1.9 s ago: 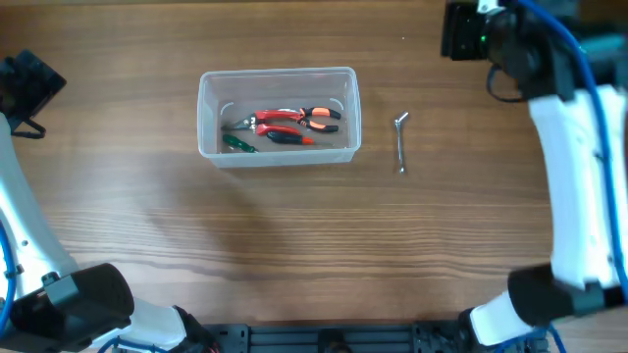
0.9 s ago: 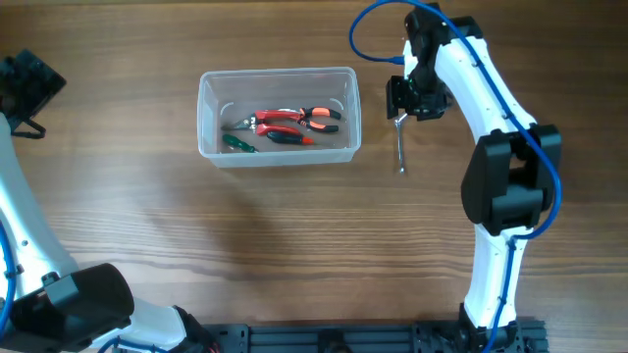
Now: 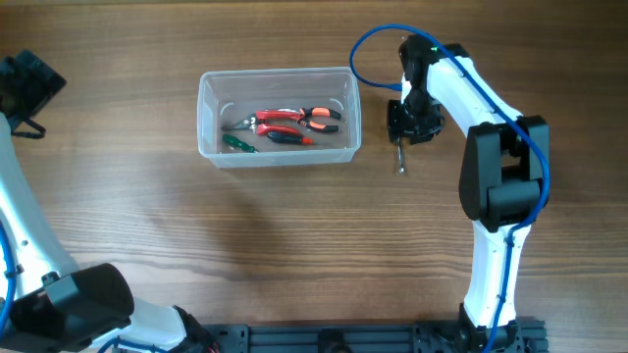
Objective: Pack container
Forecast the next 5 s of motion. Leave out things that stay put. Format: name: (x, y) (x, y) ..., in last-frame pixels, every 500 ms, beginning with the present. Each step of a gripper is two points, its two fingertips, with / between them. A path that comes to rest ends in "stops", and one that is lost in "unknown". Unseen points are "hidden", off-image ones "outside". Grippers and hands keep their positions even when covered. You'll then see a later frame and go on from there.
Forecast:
small silver L-shaped socket wrench: (400, 142) (400, 142) (400, 142) (402, 142) (405, 141) hidden hidden hidden hidden (304, 148) (304, 148)
right gripper: (394, 135)/(411, 135) (394, 136)/(410, 136) (395, 137)/(409, 137) (397, 138)/(407, 138) (401, 138)/(409, 138) (400, 117)/(408, 116) (398, 90)/(406, 88) (334, 130)/(335, 124) (317, 145)/(317, 138) (310, 116)/(310, 103) (462, 44)/(482, 41)

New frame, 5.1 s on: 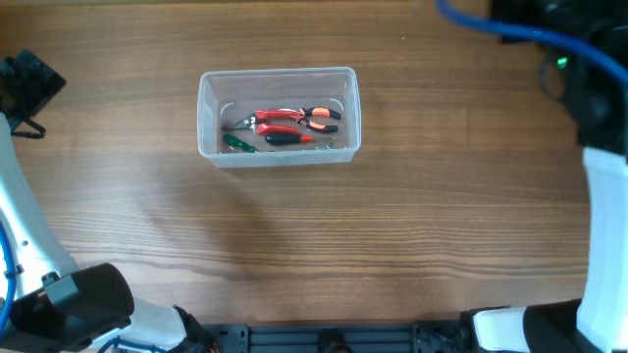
left gripper: (27, 53)/(63, 82) (27, 53)/(63, 82) (27, 53)/(63, 82) (27, 53)/(63, 82) (27, 53)/(63, 82) (27, 53)/(63, 82) (27, 53)/(63, 82) (27, 53)/(63, 82) (36, 54)/(72, 84) (86, 62)/(118, 93) (115, 84)/(157, 102)
right gripper: (500, 27)/(525, 27) (498, 29)/(524, 33) (498, 29)/(523, 33) (494, 32)/(519, 37) (541, 67)/(613, 59) (436, 181)/(498, 165) (428, 197)/(487, 184) (426, 199)/(482, 188) stops

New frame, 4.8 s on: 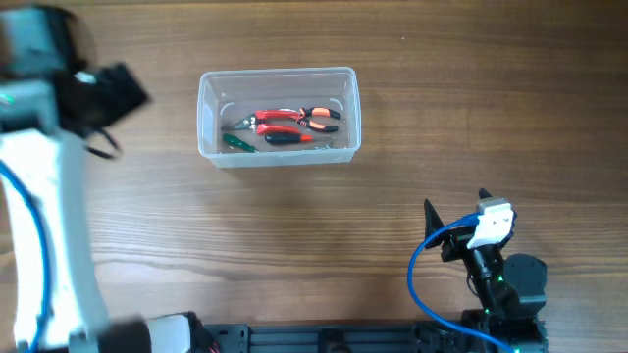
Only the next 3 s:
left gripper: (116, 67)/(146, 98) (114, 111)/(174, 108) (133, 196)/(187, 176) (142, 199)/(194, 182) (147, 201)/(199, 187) stops

